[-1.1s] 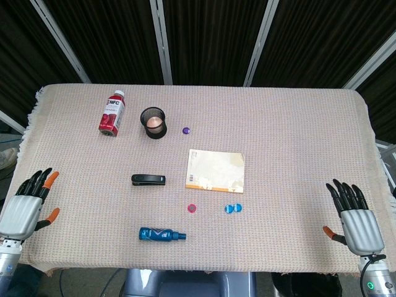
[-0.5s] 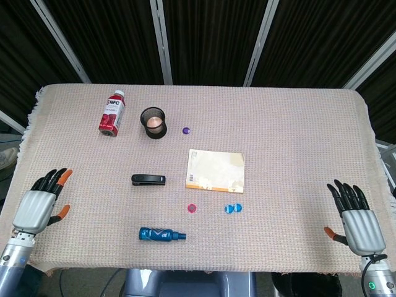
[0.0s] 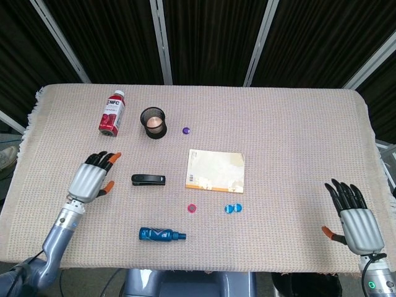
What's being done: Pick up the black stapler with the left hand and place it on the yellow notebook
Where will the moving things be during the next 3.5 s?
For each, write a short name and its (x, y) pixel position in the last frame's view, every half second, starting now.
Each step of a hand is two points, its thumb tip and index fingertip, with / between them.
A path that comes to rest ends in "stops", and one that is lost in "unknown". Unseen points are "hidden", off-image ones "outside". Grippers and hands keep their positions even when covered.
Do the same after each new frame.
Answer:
black stapler: (148, 179) (148, 179) (148, 179) (148, 183) (170, 171) (201, 171) (215, 171) (217, 171)
left hand: (113, 182)/(120, 153) (135, 183)/(146, 157) (154, 189)/(163, 171) (158, 189)/(163, 175) (181, 178)/(185, 164) (212, 178)/(217, 165) (225, 179)/(237, 160) (226, 181)/(246, 152)
right hand: (322, 228)/(325, 184) (323, 220)/(327, 176) (324, 220)/(329, 176) (327, 220)/(333, 175) (326, 221)/(331, 176) (332, 221)/(340, 176) (335, 222)/(344, 176) (335, 222)/(343, 176)

